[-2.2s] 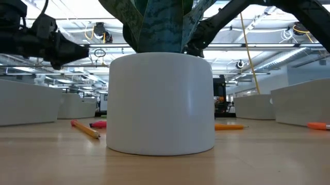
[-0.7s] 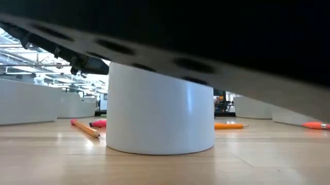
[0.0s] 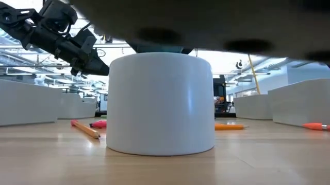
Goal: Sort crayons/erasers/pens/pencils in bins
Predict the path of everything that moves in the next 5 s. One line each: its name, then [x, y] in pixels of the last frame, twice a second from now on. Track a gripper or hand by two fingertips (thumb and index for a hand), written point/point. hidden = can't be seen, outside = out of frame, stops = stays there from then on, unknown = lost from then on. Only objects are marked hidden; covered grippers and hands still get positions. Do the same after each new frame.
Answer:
human hand: outside outside outside [295, 32]/[253, 3] [250, 33]/[206, 3] [273, 91]/[203, 26] [260, 89]/[194, 24] [288, 77]/[205, 14] [258, 60]/[200, 9] [235, 46]/[196, 5] outside
robot's right gripper: [173, 119]/[173, 119] [174, 120]/[173, 119] [176, 121]/[175, 119] [174, 117]/[172, 116] [166, 112]/[165, 111] [171, 117]/[169, 116] [172, 117]/[171, 116] [174, 117]/[174, 117] [177, 114]/[177, 114] [168, 114]/[166, 113] [171, 115]/[170, 115]

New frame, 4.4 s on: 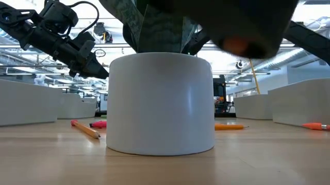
robot's left gripper: [107, 76]/[110, 74] [107, 76]/[110, 74] [109, 79]/[113, 76] [138, 85]/[143, 82] [157, 106]/[167, 102] [149, 115]/[159, 114] [145, 116]/[148, 116] [144, 116]/[145, 116] [142, 92]/[142, 92] [137, 86]/[141, 85] [143, 113]/[150, 113]
robot's right gripper: [168, 111]/[166, 110] [172, 117]/[171, 116] [167, 92]/[166, 92] [182, 40]/[182, 40] [196, 38]/[197, 38] [197, 40]/[198, 41] [197, 40]/[198, 41] [196, 37]/[197, 37] [192, 40]/[194, 41] stops

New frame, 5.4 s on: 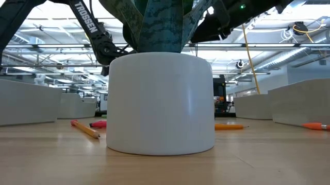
robot's left gripper: [141, 118]/[148, 118] [141, 119]/[142, 119] [144, 94]/[145, 94] [149, 61]/[150, 61] [170, 20]/[171, 19] outside outside outside [144, 20]/[147, 17] [113, 43]/[117, 43] [117, 53]/[122, 53]
robot's right gripper: [190, 39]/[193, 41] [190, 39]/[193, 42] [189, 38]/[192, 41] [189, 37]/[192, 41] [181, 17]/[185, 25] outside/[186, 2] outside outside [186, 8]/[186, 9] [228, 39]/[228, 40] [309, 81]/[310, 80]

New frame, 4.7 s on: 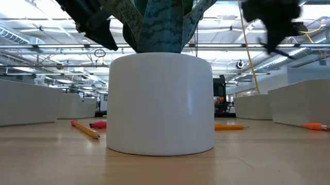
robot's left gripper: [114, 49]/[118, 50] [118, 61]/[122, 61] [122, 94]/[131, 94] [119, 118]/[130, 118] [120, 119]/[127, 118] [120, 117]/[123, 117] [141, 57]/[142, 56] outside outside outside outside
robot's right gripper: [270, 54]/[271, 54] [320, 99]/[321, 99] [308, 90]/[313, 89] [288, 85]/[291, 86] [296, 81]/[297, 82] [251, 66]/[252, 66] [201, 19]/[202, 25] outside/[197, 7] outside/[180, 6] outside/[180, 1] [225, 33]/[225, 33]

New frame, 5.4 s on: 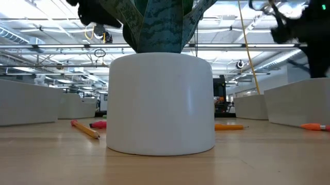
robot's left gripper: [122, 27]/[121, 15] [126, 45]/[128, 37] [113, 96]/[125, 95] [126, 113]/[139, 113] [120, 116]/[133, 116] [110, 108]/[124, 109] [100, 116]/[115, 116] [107, 119]/[115, 119] [112, 121]/[113, 121] [116, 99]/[117, 99] [154, 17]/[155, 16]
robot's right gripper: [313, 81]/[314, 81] outside [273, 57]/[277, 61] [244, 40]/[249, 49] [245, 39]/[249, 48] [244, 37]/[248, 47] [244, 36]/[248, 46] [243, 35]/[247, 45] [243, 35]/[247, 45] [236, 7]/[233, 21] outside/[200, 5]

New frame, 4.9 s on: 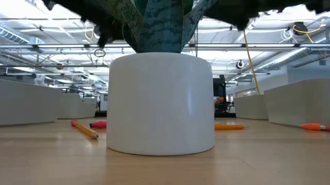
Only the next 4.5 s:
robot's left gripper: [147, 34]/[147, 33] outside outside outside outside [111, 48]/[111, 41] [106, 77]/[110, 75] [132, 105]/[134, 109] [135, 115]/[133, 118] [134, 124]/[133, 125]
robot's right gripper: [201, 6]/[202, 14] outside outside outside outside [282, 64]/[283, 64] [321, 110]/[324, 109] [280, 67]/[283, 69] [256, 49]/[259, 54] [252, 44]/[254, 51]

